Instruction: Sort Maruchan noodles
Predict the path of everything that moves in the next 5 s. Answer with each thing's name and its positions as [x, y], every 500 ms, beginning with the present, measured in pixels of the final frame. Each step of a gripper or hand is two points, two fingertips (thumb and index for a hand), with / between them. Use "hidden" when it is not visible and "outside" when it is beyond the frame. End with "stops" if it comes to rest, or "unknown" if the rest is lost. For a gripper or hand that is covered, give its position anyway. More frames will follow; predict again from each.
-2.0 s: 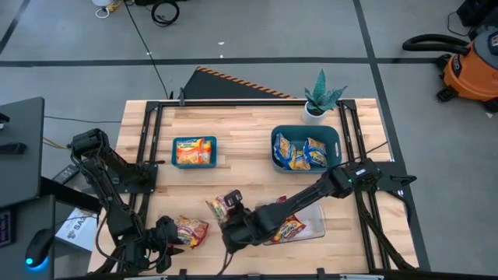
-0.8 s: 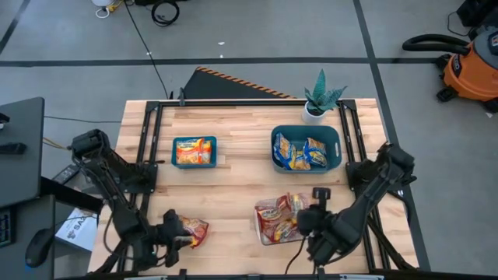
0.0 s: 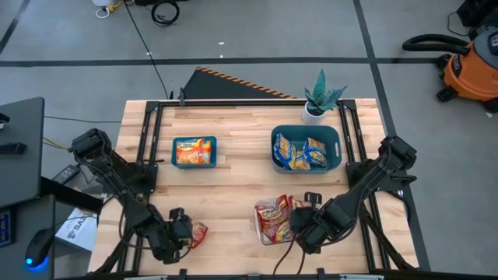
red noodle packet: [190, 233] [190, 234] [193, 235] [200, 236] [203, 236] [205, 236] [205, 236] [205, 235] [209, 231] [220, 220] [231, 210]
robot's left gripper: [189, 237]/[189, 245] [182, 245]/[181, 253] [175, 232]/[175, 239] [194, 233]/[194, 241] [196, 243]/[195, 252] [196, 242]/[195, 251] [197, 242]/[196, 250] [197, 242]/[196, 250] [197, 242]/[196, 250] [197, 240]/[196, 248] [199, 229]/[199, 237]
robot's right gripper: [301, 227]/[302, 220] [258, 238]/[257, 230] [226, 255]/[223, 247] [217, 257]/[213, 247] [218, 253]/[214, 243] [223, 248]/[219, 238] [226, 241]/[221, 235] [223, 239]/[222, 238] [221, 238]/[221, 238] [220, 228]/[220, 228] [232, 207]/[232, 206]

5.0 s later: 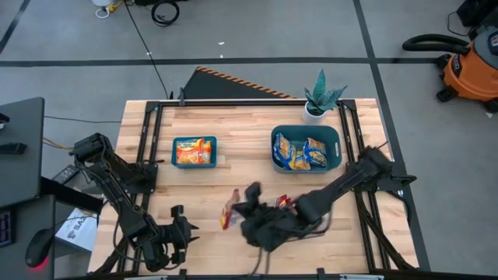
red noodle packet: [231, 210] [286, 212] [299, 212] [298, 208] [301, 211] [303, 216] [303, 219] stops
robot's left gripper: [199, 229]/[199, 237] [197, 230]/[198, 238] [196, 231]/[197, 239] [195, 232]/[195, 240] [195, 232]/[195, 240] [195, 232]/[195, 240] [196, 231]/[196, 240] [197, 231]/[197, 239] [196, 227]/[196, 235] [208, 208]/[207, 215] [205, 191]/[204, 193]
robot's right gripper: [232, 207]/[232, 206] [288, 200]/[288, 200] [303, 192]/[303, 192] [303, 192]/[303, 192] [304, 208]/[304, 208] [311, 225]/[311, 224] [307, 217]/[308, 212] [302, 219]/[302, 216] [293, 206]/[293, 203] [298, 182]/[298, 180] [310, 162]/[310, 160]

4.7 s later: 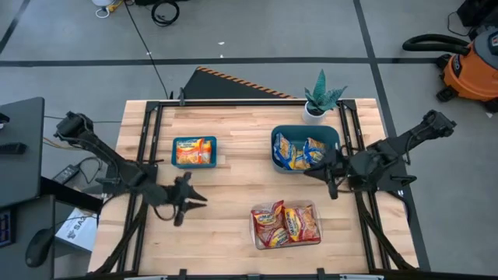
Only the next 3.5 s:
human hand: outside outside outside outside outside outside [6, 275]/[16, 261] [19, 254]/[33, 232]
robot's left gripper: [208, 201]/[207, 206] [202, 187]/[202, 188] [196, 181]/[196, 181] [192, 195]/[192, 195] stops
robot's right gripper: [303, 174]/[303, 172] [315, 154]/[315, 153] [320, 149]/[320, 148] stops

